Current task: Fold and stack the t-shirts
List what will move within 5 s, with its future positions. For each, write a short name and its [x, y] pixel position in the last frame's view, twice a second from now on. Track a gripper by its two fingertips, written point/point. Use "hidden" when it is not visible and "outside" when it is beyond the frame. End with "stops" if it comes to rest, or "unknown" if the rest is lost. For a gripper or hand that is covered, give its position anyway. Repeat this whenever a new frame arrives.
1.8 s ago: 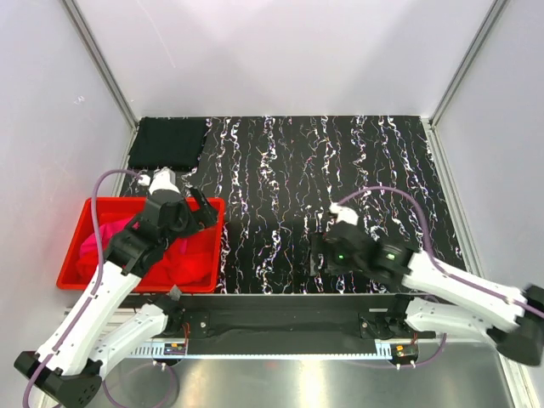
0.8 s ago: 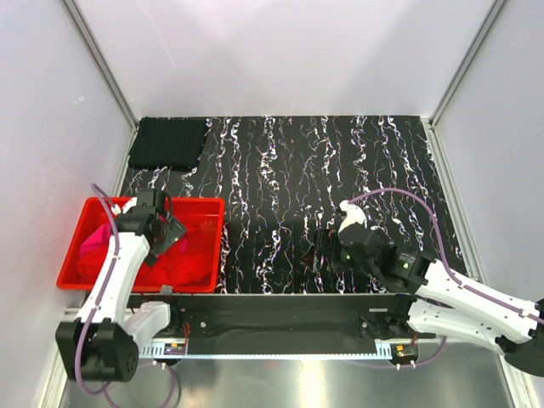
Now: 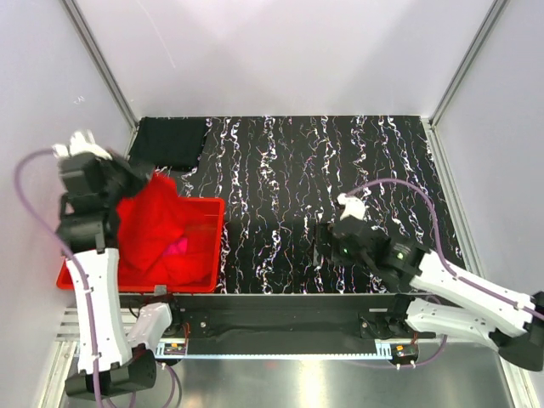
red t-shirt: [153, 234] [224, 141] [269, 162] [287, 170] [283, 174] [281, 177] [282, 165] [278, 150] [271, 140] [272, 117] [276, 136]
robot's left gripper: [153, 168]/[153, 168] [212, 30]/[212, 30] [308, 88]/[308, 88] [289, 107]/[289, 107] [286, 113]/[286, 113] [287, 112]/[287, 112] [280, 112]/[280, 112] [179, 84]/[179, 84] [212, 61]/[212, 61] [188, 50]/[188, 50] [189, 67]/[189, 67]
robot's right gripper: [308, 251]/[336, 249] [324, 195]/[352, 202] [345, 179]/[375, 187] [332, 176]/[351, 172] [315, 186]/[324, 178] [296, 198]/[310, 188] [317, 170]/[317, 170] [392, 66]/[392, 66] [363, 45]/[363, 45] [353, 20]/[353, 20] [390, 70]/[390, 70]

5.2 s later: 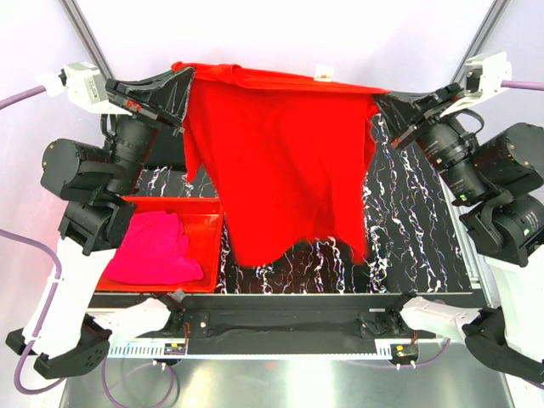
red t-shirt: [283, 157] [284, 147] [289, 96] [342, 160] [355, 175] stops
robot's left gripper: [187, 66]/[187, 66] [234, 62]/[234, 62] [246, 49]/[246, 49] [365, 171]/[373, 175] [310, 140]/[324, 145] [263, 179]/[278, 177] [245, 177]/[257, 173] [252, 181]/[263, 177] [259, 179]/[259, 179] stops
robot's right gripper: [378, 88]/[378, 88] [367, 76]/[367, 76] [378, 15]/[378, 15] [438, 113]/[451, 122] [421, 121]/[446, 140] [350, 172]/[366, 179] [347, 186]/[360, 190] [348, 186]/[360, 190] [347, 190]/[363, 196] [338, 208]/[349, 209] [344, 202]/[353, 202]

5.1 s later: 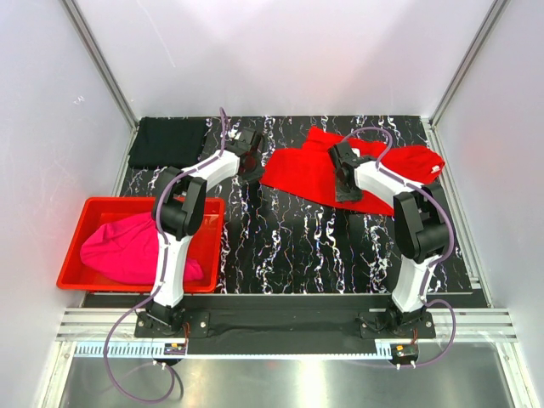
red t-shirt: [355, 175] [355, 175] [354, 174] [347, 173] [318, 176] [297, 178] [297, 178] [297, 178] [297, 178] [313, 165] [339, 147]
robot's left gripper: [259, 178]/[259, 178] [259, 178]/[259, 178] [257, 177]/[257, 177] [247, 156]/[247, 156] [217, 117]/[217, 117] [230, 145]/[230, 145] [231, 145]/[231, 145] [232, 147]/[232, 147] [233, 148]/[233, 148] [229, 145]/[229, 145] [193, 76]/[193, 76]
robot's right gripper: [343, 202]/[352, 202] [342, 205]/[348, 205] [349, 202]/[349, 202] [381, 165]/[381, 165] [450, 116]/[450, 116] [342, 221]/[357, 227] [330, 213]/[346, 218] [330, 208]/[344, 211] [334, 209]/[336, 209] [356, 181]/[356, 181] [447, 88]/[447, 88]

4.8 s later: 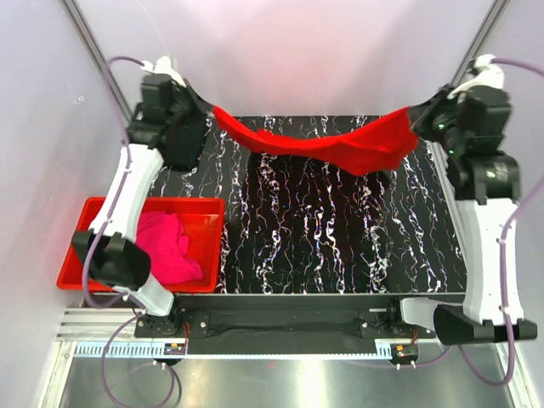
red t-shirt: [336, 145] [345, 151] [334, 152] [328, 122] [370, 96] [332, 189] [318, 222] [330, 205] [330, 209] [330, 214] [329, 218]
robot's left gripper: [211, 107]/[211, 107] [160, 51]/[160, 51] [137, 5]/[137, 5] [176, 5]/[176, 5] outside [133, 9]/[133, 9] [243, 119]/[243, 119] [254, 106]/[254, 106] [253, 118]/[253, 118] [249, 134]/[249, 134] [248, 142]/[248, 142]
robot's right gripper: [412, 108]/[412, 108] [512, 81]/[512, 81] outside [502, 15]/[502, 15] outside outside [429, 155]/[429, 155] [427, 133]/[427, 133] [412, 146]/[412, 146] [419, 170]/[419, 170] [408, 195]/[408, 195]

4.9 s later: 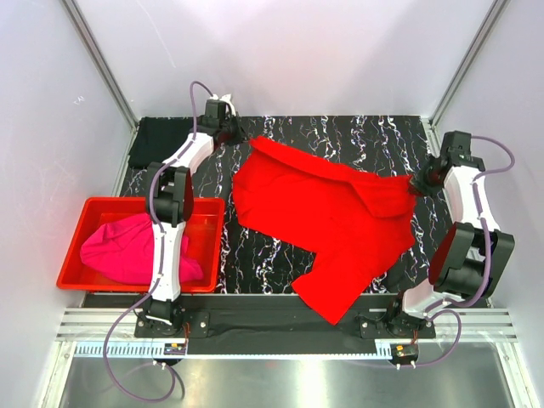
red t-shirt: [329, 218] [329, 218] [329, 218] [329, 218] [342, 213] [348, 210] stops
robot's left gripper: [248, 139]/[248, 139] [247, 146]/[250, 145] [240, 141]/[250, 138] [262, 137]/[267, 134] [264, 140]/[270, 137] [264, 147]/[272, 147] [271, 197]/[274, 198] [268, 201]/[273, 202] [269, 200]/[276, 202] [271, 200]/[275, 201] [263, 195]/[263, 195]
robot's right gripper: [409, 191]/[409, 191] [404, 206]/[404, 206] [404, 189]/[417, 201] [403, 186]/[411, 194] [417, 183]/[417, 183] [409, 170]/[428, 185] [399, 187]/[411, 195] [395, 190]/[407, 197] [392, 193]/[405, 200] stops

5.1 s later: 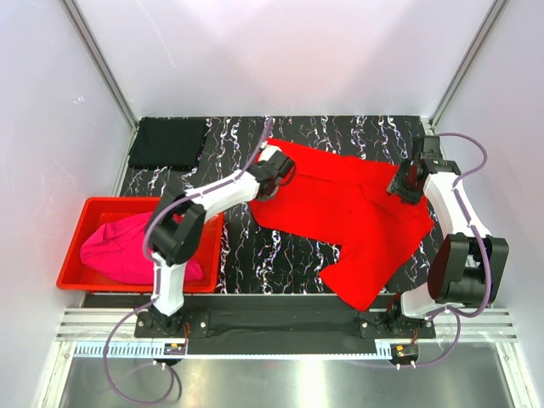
robot's left gripper: [256, 193]/[256, 193] [216, 194]/[230, 192] [269, 181]/[279, 181] [289, 187]/[298, 187] [291, 187]/[299, 188] [294, 190]/[303, 191] [299, 192]/[307, 194] stops
robot's right gripper: [389, 194]/[401, 200] [382, 196]/[394, 203] [398, 205]/[409, 215] [388, 209]/[400, 223] [390, 195]/[401, 209] [396, 167]/[407, 180] [409, 187]/[419, 196] [392, 206]/[398, 210] [393, 196]/[399, 201] [395, 195]/[395, 196] [393, 198]/[393, 198]

